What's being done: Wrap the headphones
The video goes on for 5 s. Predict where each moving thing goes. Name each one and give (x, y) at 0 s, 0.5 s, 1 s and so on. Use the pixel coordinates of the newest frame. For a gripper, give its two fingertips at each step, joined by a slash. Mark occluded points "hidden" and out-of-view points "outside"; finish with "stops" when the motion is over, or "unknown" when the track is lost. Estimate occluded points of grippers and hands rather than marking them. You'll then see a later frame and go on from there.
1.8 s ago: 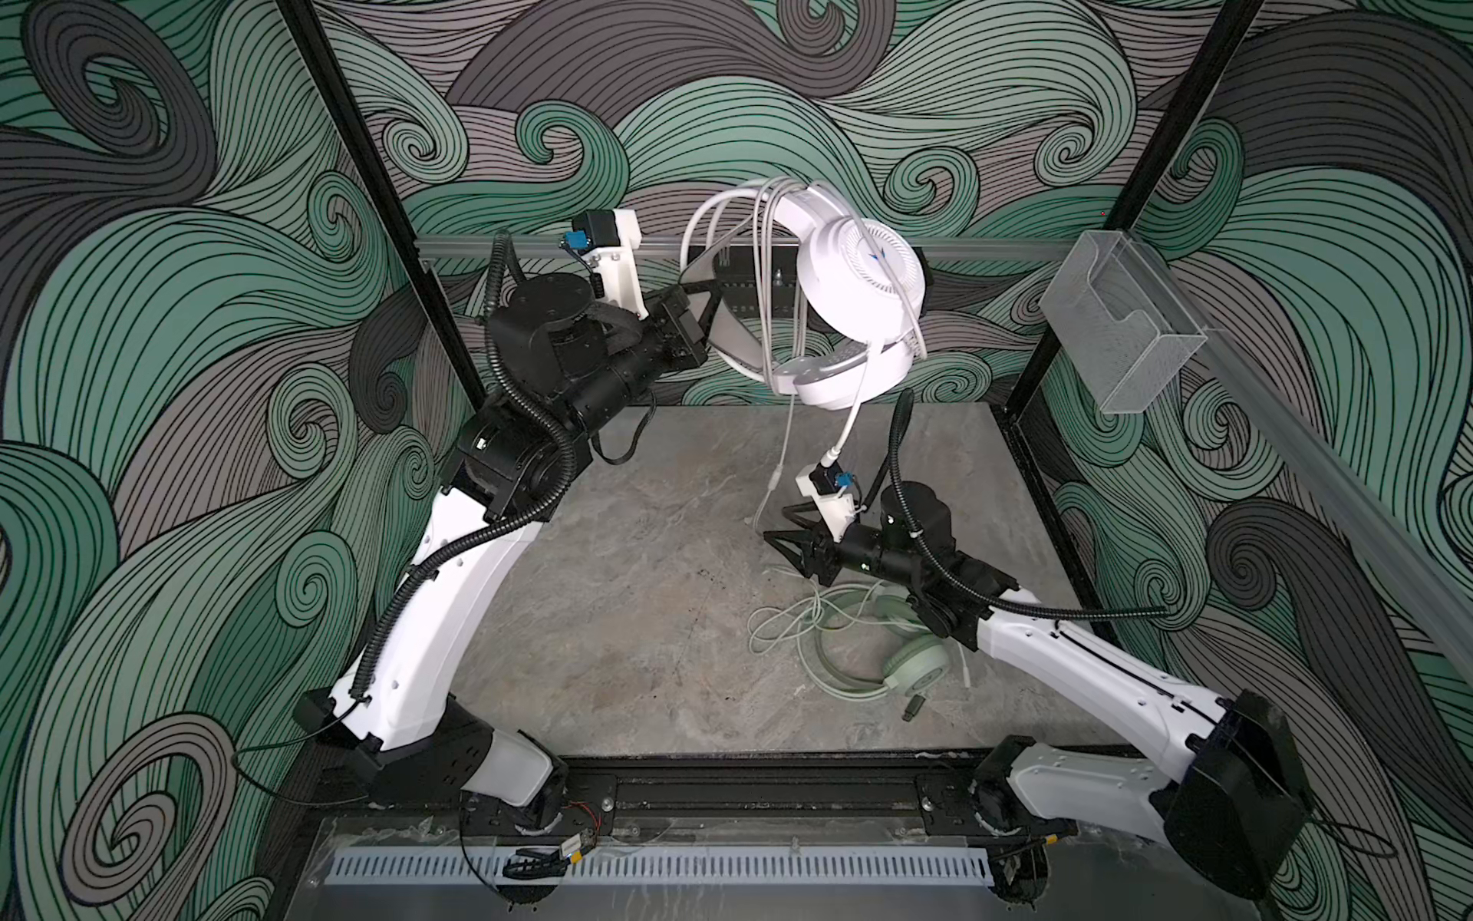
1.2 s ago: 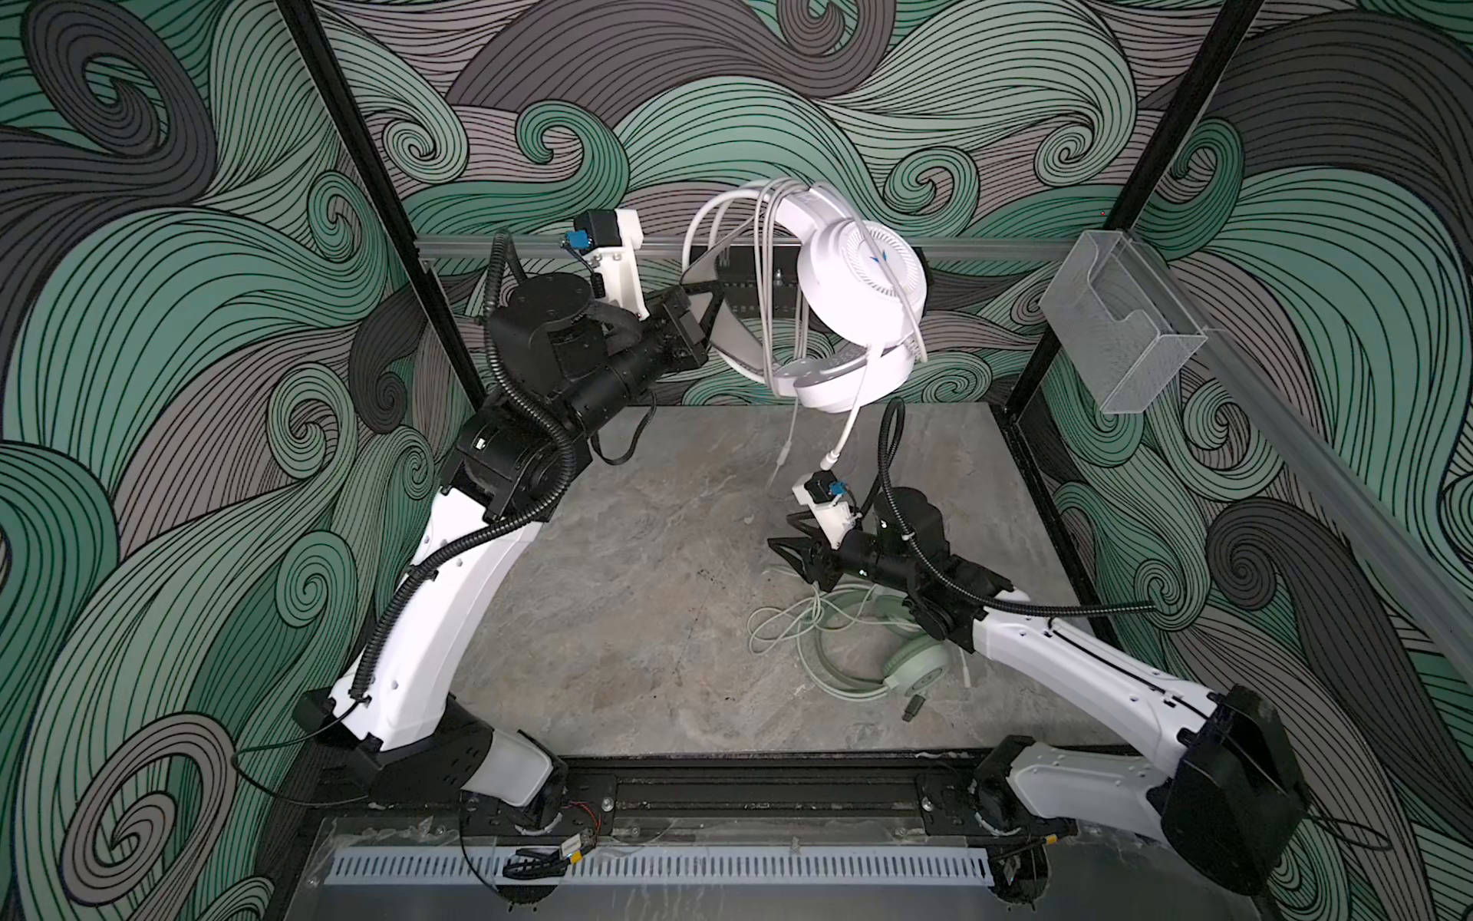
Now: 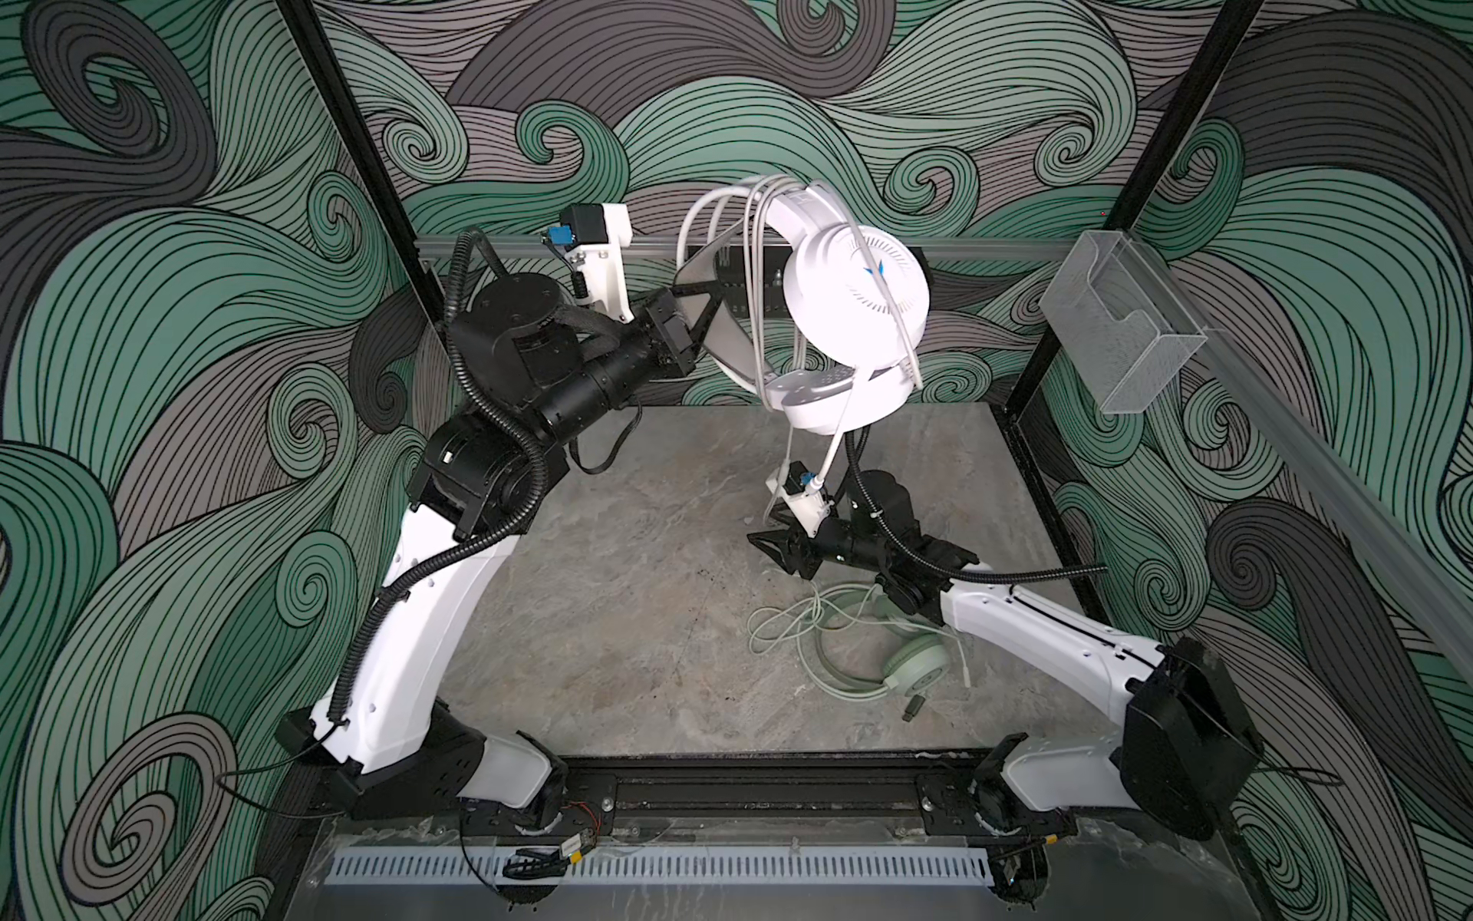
white headphones: (808, 304) (805, 297) (795, 278) (771, 263) (752, 319) (744, 420) (738, 468) (742, 508) (760, 513) (767, 490) (759, 490)
robot's left gripper: (718, 290)/(720, 289) (717, 289)/(719, 288) (706, 279)/(708, 278) (675, 274)/(677, 273) (654, 307)/(656, 306) (659, 400)/(661, 401) (638, 440)/(641, 440) (672, 461)/(674, 462) (690, 467)/(692, 468) (694, 439)/(696, 439) (683, 486)/(685, 485)
robot's right gripper: (750, 537)/(767, 513) (759, 526)/(761, 523) (757, 550)/(759, 548) (755, 591)/(756, 589) (742, 608)/(742, 605) (766, 534)/(768, 531) (830, 437)/(832, 435) (854, 428)/(856, 426) (834, 434)/(836, 433) (810, 428)/(811, 427) (773, 486)/(775, 485)

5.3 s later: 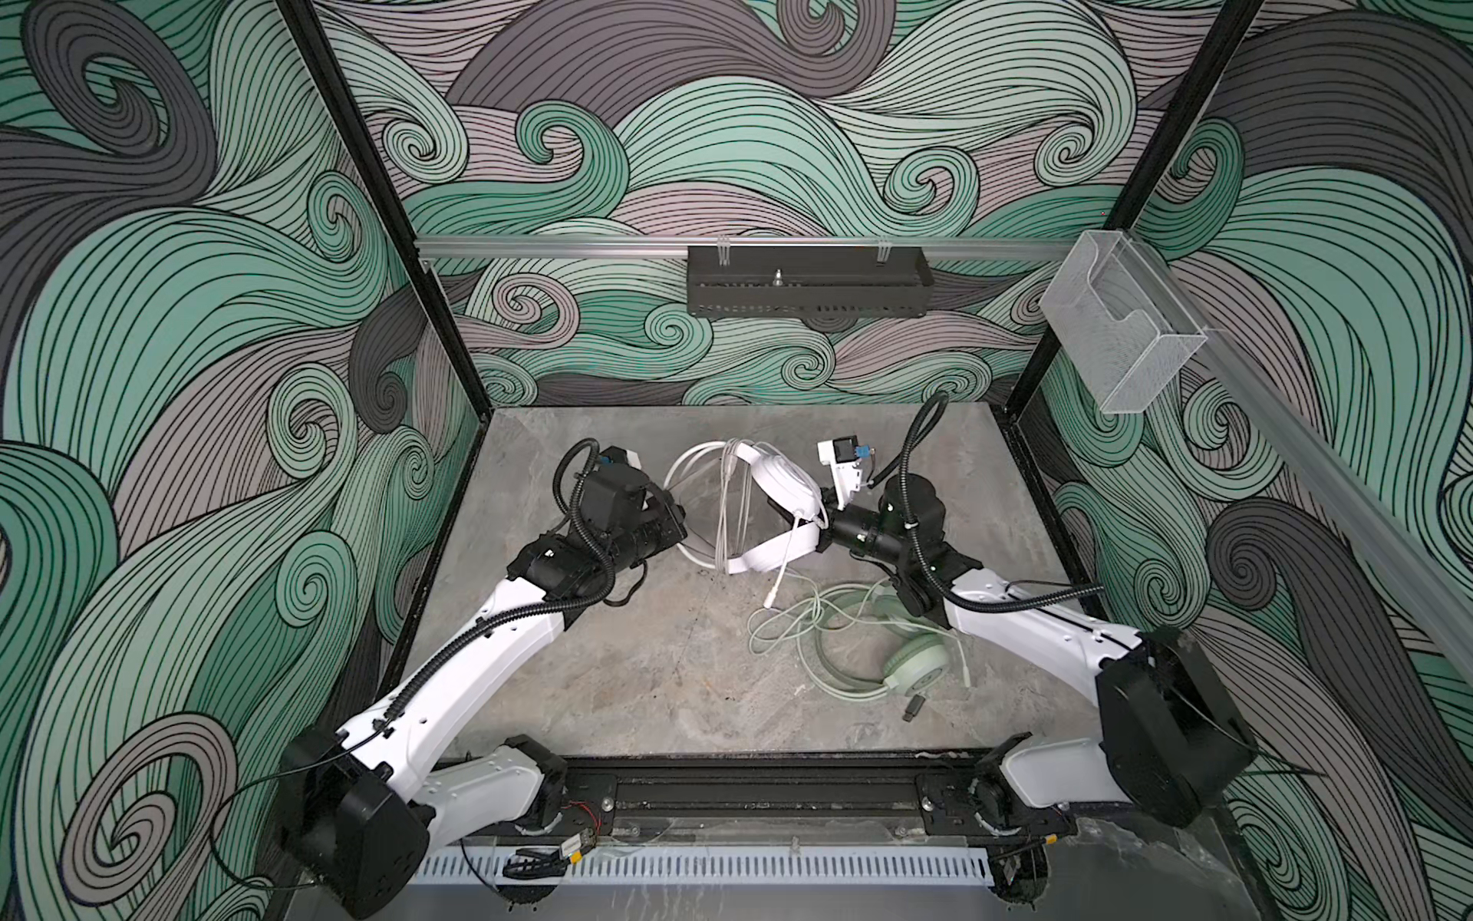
white headphones: (748, 507) (740, 517) (722, 498) (722, 499) (726, 510) (720, 511) (717, 501) stops
robot's left gripper: (678, 511)/(680, 511) (679, 540)/(680, 539) (659, 530)/(660, 529) (654, 520)/(656, 519) (665, 523)/(667, 522) (655, 522)/(657, 521) (657, 513)/(659, 513) (648, 505)/(673, 497) (621, 485)/(664, 474) (745, 563)/(788, 587) (822, 602)/(858, 636)
robot's right gripper: (768, 500)/(769, 499) (765, 519)/(768, 518) (769, 549)/(776, 550) (810, 535)/(828, 535) (854, 531)/(881, 527) (857, 531)/(884, 525) (855, 530)/(883, 524) (853, 502)/(882, 493) (861, 495)/(894, 484) (874, 502)/(919, 497) (895, 527)/(946, 527)

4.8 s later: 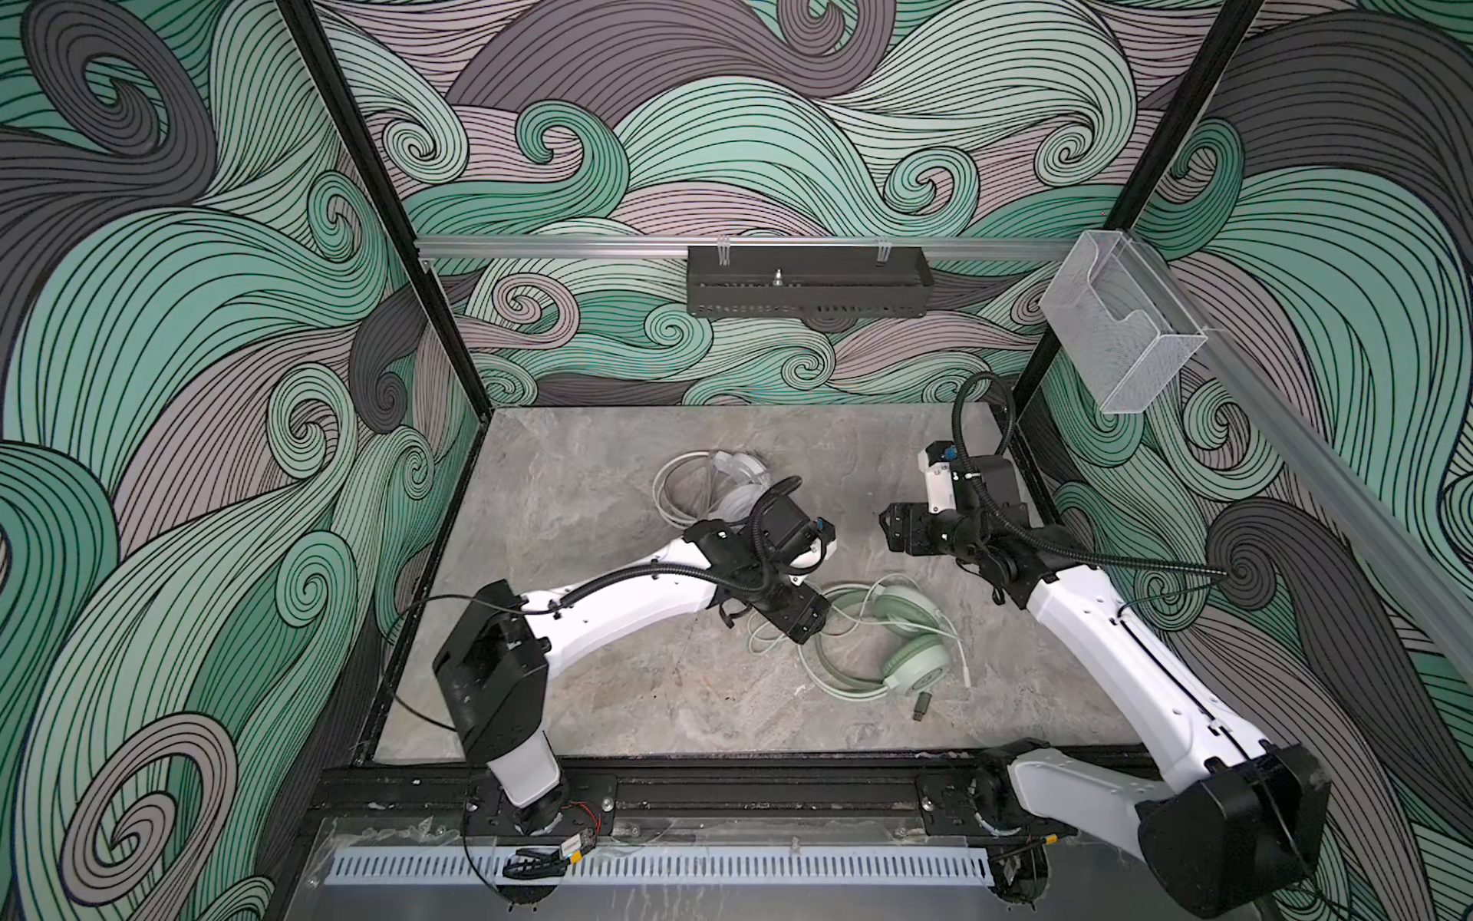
green headphones: (877, 640) (877, 640) (877, 640) (877, 640) (877, 640) (877, 640) (881, 642) (832, 652) (786, 639) (780, 629) (784, 613)
robot's left gripper: (783, 596)/(822, 627) (803, 628)/(840, 660) (772, 645)/(814, 672) (777, 656)/(828, 672) (789, 671)/(842, 674) (790, 668)/(835, 667) (801, 660)/(816, 660) (762, 603)/(765, 604) (747, 546)/(749, 548) (746, 541)/(748, 543) (747, 515)/(748, 517)
robot's right gripper: (883, 518)/(931, 517) (896, 527)/(946, 528) (888, 532)/(937, 533) (880, 506)/(933, 510) (875, 490)/(933, 492) (876, 473)/(933, 476) (878, 471)/(936, 475) (861, 470)/(918, 470) (860, 458)/(916, 465) (848, 480)/(899, 483) (830, 518)/(864, 510)

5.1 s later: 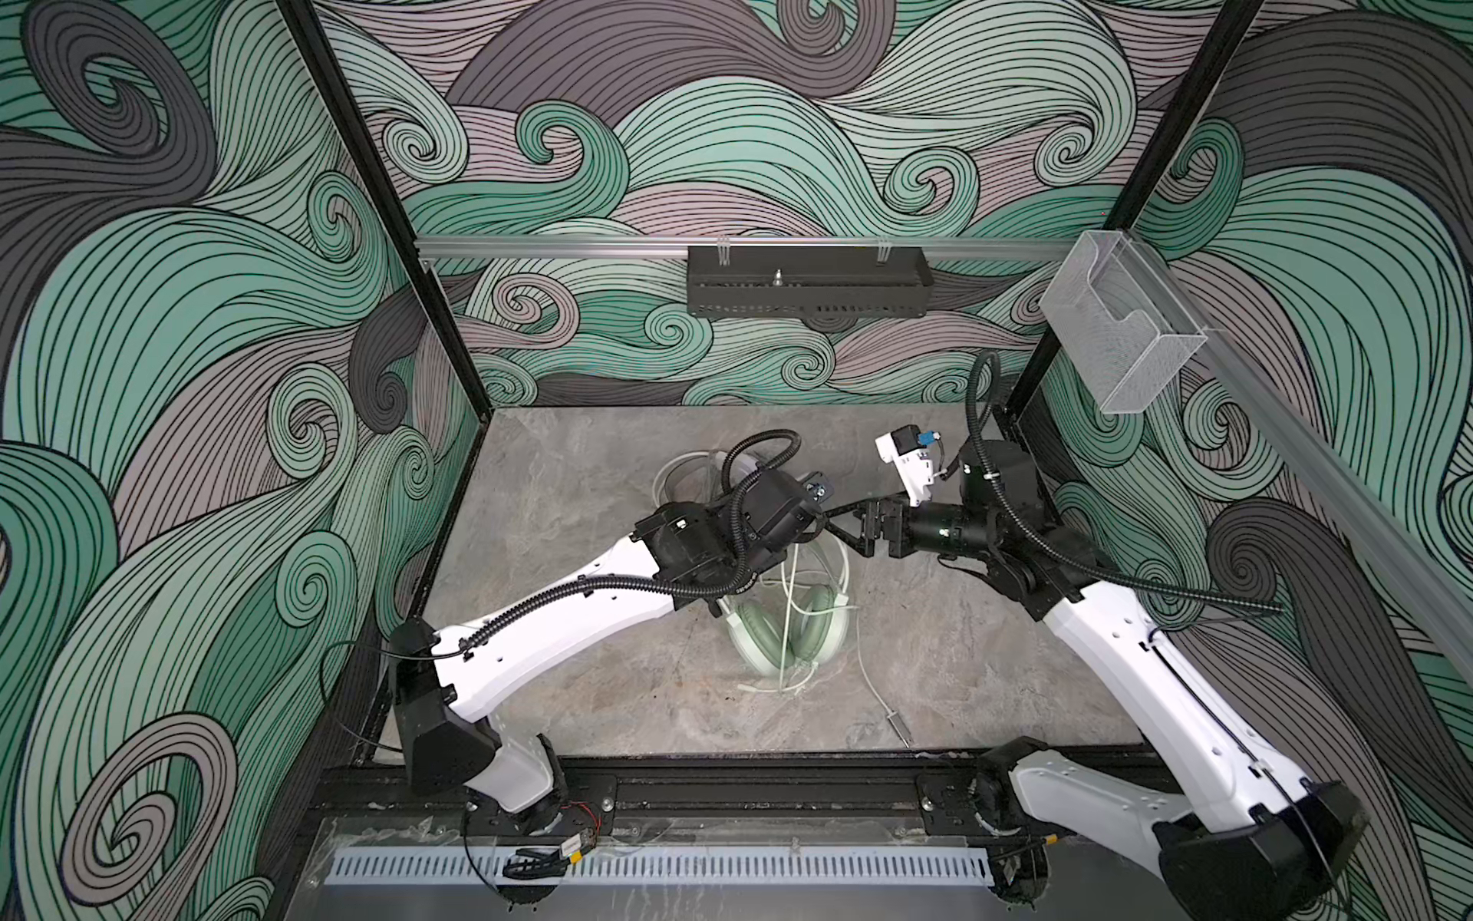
green headphones: (785, 608) (793, 607) (796, 601) (796, 591) (789, 594) (794, 571) (796, 571) (806, 575) (792, 582) (768, 583) (774, 568)
robot's left gripper: (750, 513)/(751, 515) (758, 515)/(760, 517) (757, 516)/(759, 518) (752, 496)/(754, 498) (741, 509)/(743, 511) (731, 502)/(733, 503) (733, 503)/(735, 505) (741, 508)/(743, 509) (725, 520)/(728, 522) (696, 522)/(698, 523) (697, 483)/(700, 485)
robot's right gripper: (821, 519)/(854, 511) (815, 508)/(831, 503) (821, 506)/(821, 506) (832, 518)/(853, 511) (814, 532)/(834, 523) (833, 544)/(856, 530) (800, 552)/(825, 536) (778, 542)/(788, 534) (853, 517)/(859, 512) (911, 498)/(925, 493) (864, 531)/(893, 498)

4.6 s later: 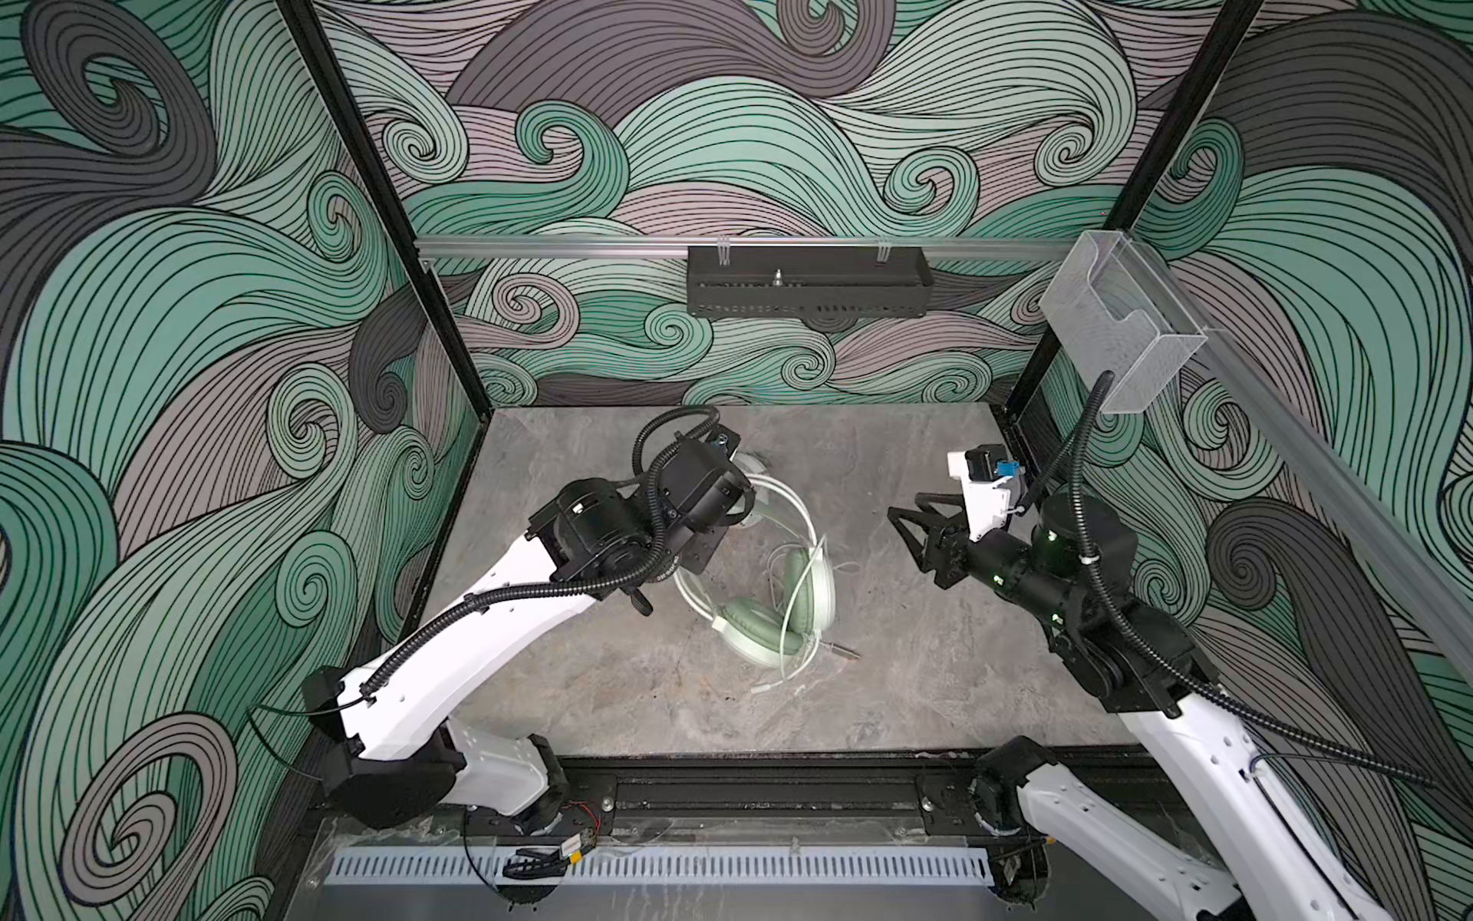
green headphones: (757, 578) (780, 564) (802, 550) (832, 507) (858, 444) (852, 399) (839, 380) (839, 371) (837, 360) (814, 336) (783, 319)
robot's left gripper: (689, 510)/(691, 511) (704, 491)/(706, 492) (715, 488)/(717, 489) (728, 434)/(731, 435) (758, 405)/(761, 405) (743, 375)/(746, 375) (731, 366)/(733, 365) (734, 362)/(736, 361) (734, 356)/(736, 356) (710, 355)/(713, 354) (689, 343)/(691, 342)
robot's right gripper: (889, 512)/(915, 499) (861, 532)/(888, 496) (867, 525)/(900, 484) (863, 512)/(897, 471) (839, 495)/(867, 461) (850, 498)/(884, 475) (864, 519)/(899, 490) (826, 532)/(854, 502) (813, 528)/(820, 520) (809, 537)/(810, 536) (799, 559)/(800, 557)

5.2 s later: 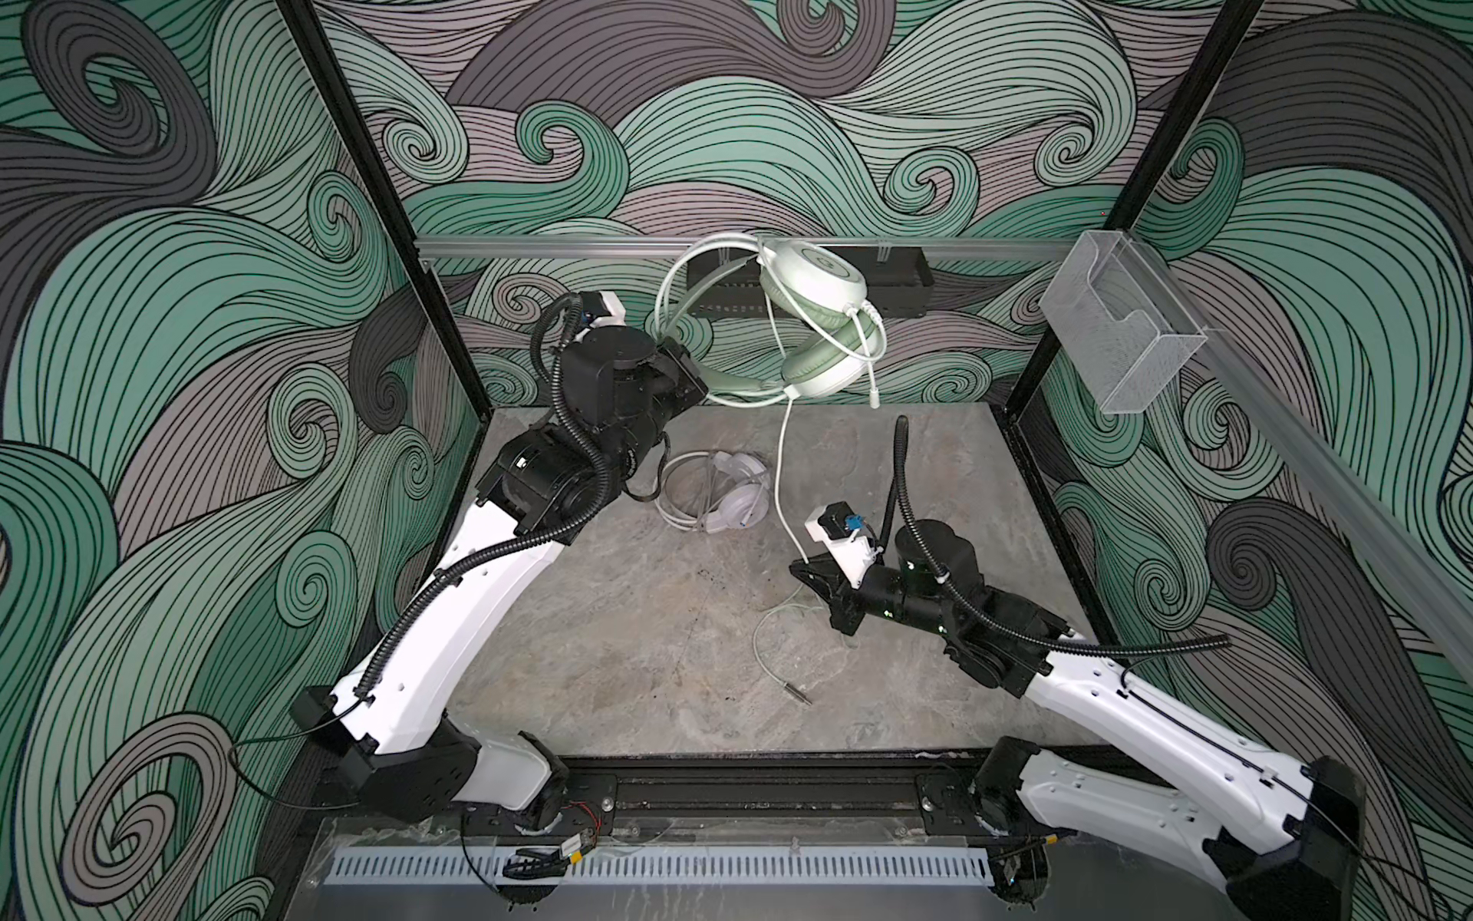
green headphones: (773, 318) (770, 397) (768, 471) (768, 520) (766, 535) (759, 542) (765, 539) (789, 519) (820, 494) (847, 446) (856, 388)
robot's left gripper: (681, 353)/(683, 352) (670, 377)/(672, 377) (693, 446)/(695, 446) (702, 482)/(704, 483) (693, 486)/(695, 487) (671, 485)/(673, 486) (682, 491)/(685, 492) (703, 466)/(705, 466) (728, 446)/(731, 446) (740, 403)/(743, 403) (743, 361)/(745, 361)
robot's right gripper: (791, 569)/(792, 568) (793, 566)/(794, 564) (804, 527)/(805, 525) (780, 532)/(781, 530) (787, 527)/(788, 525) (822, 501)/(824, 499) (846, 471)/(847, 469) (863, 461)/(873, 452) (843, 467)/(857, 456) (826, 481)/(835, 473) (821, 484)/(823, 482)

